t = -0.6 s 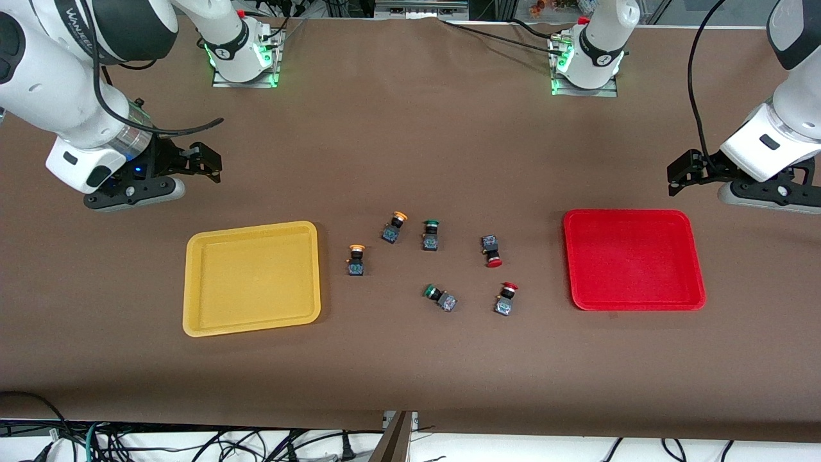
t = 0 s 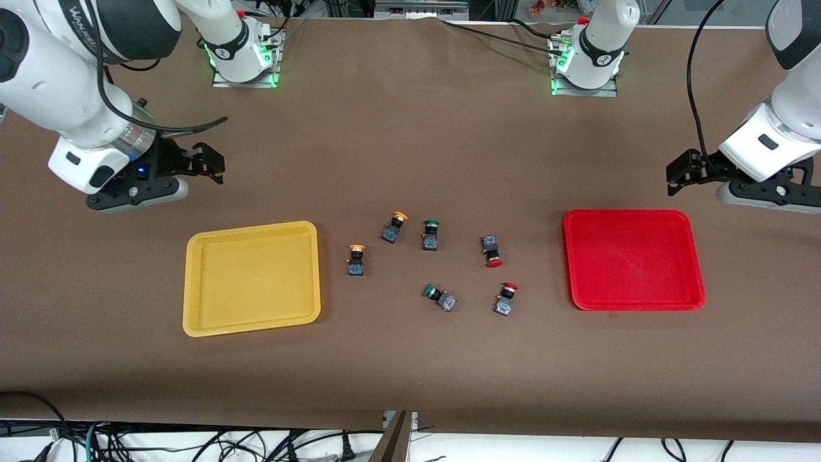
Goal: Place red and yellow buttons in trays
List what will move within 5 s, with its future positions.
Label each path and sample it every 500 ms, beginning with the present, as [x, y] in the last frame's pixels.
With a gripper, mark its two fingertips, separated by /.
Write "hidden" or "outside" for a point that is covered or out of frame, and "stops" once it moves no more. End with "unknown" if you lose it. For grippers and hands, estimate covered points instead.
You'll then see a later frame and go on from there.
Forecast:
yellow-capped push button: [355, 259] [355, 259] [355, 259] [355, 259] [355, 259] [301, 270] [255, 280] hidden [248, 282] stops
yellow-capped push button: [394, 227] [394, 227] [394, 227] [394, 227] [394, 227] [394, 227] [394, 227] [394, 227] [394, 227] [394, 227] [369, 235]
robot's left gripper: [671, 191]/[724, 198] [671, 191]/[724, 198] [667, 191]/[720, 198] [609, 224]/[653, 235] [505, 296]/[541, 312] [482, 296]/[512, 312] [490, 299]/[505, 307] [544, 271]/[560, 277] [596, 248]/[611, 252] [590, 258]/[617, 268] [516, 238]/[553, 245]
robot's right gripper: [171, 191]/[218, 181] [235, 215]/[278, 208] [302, 248]/[338, 247] [340, 255]/[373, 256] [347, 263]/[368, 264] [315, 263]/[332, 262] [241, 284]/[261, 280] [275, 263]/[306, 263] [356, 241]/[383, 248] [380, 228]/[403, 235] [367, 232]/[382, 235]

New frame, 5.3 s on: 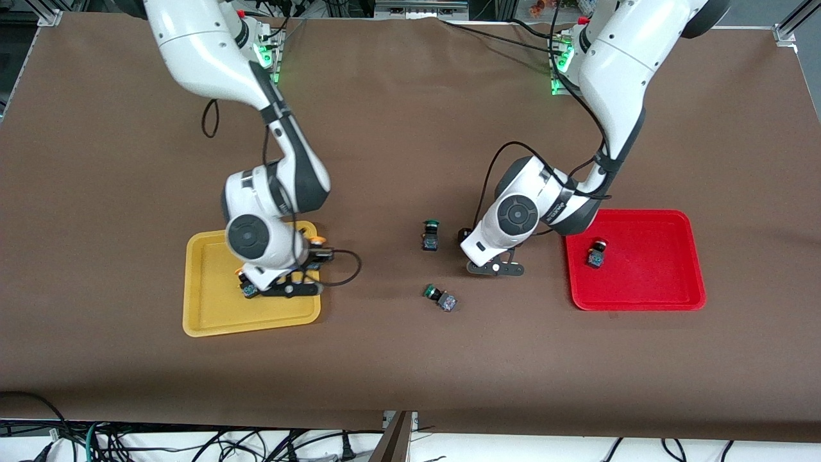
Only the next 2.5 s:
yellow-capped push button: [314, 253] [303, 268] stops
robot's left gripper: [469, 240]/[502, 242] [477, 245]/[499, 246] [523, 240]/[539, 240] [631, 245]/[649, 247] [644, 258]/[660, 265] [663, 262]/[706, 279]
robot's right gripper: [308, 259]/[324, 259] [287, 263]/[321, 261] [251, 224]/[293, 221] [196, 168]/[243, 164] [164, 170]/[211, 166] [157, 172]/[205, 168]

